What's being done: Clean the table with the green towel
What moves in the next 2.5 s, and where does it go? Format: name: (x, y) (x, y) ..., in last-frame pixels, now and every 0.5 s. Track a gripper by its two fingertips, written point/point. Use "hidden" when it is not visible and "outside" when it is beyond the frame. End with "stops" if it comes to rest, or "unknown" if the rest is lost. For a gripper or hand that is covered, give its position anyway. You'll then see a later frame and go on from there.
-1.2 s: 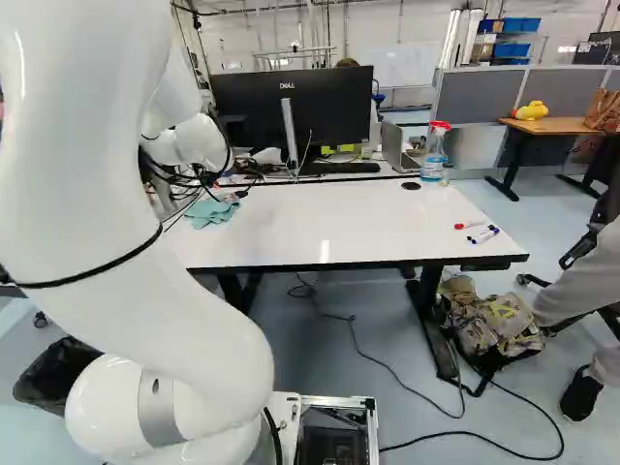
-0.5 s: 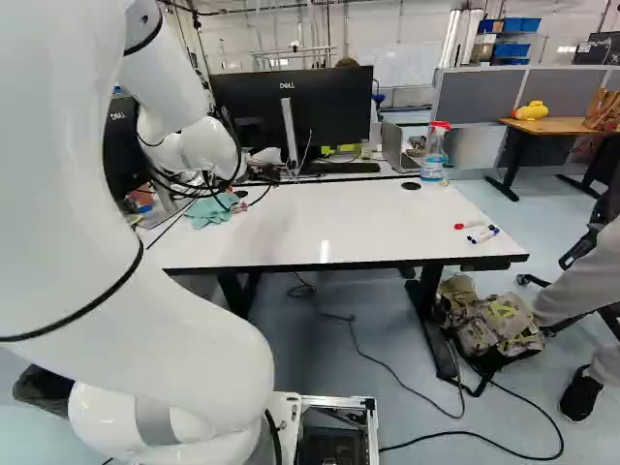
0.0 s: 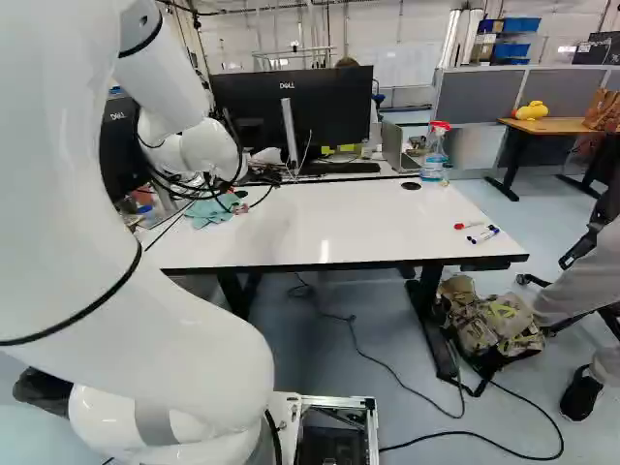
robot's right gripper: (240, 192)/(279, 188) (243, 194)/(282, 191) (249, 200)/(289, 197) (256, 208)/(297, 206) (261, 216)/(303, 215) (264, 221)/(306, 221)

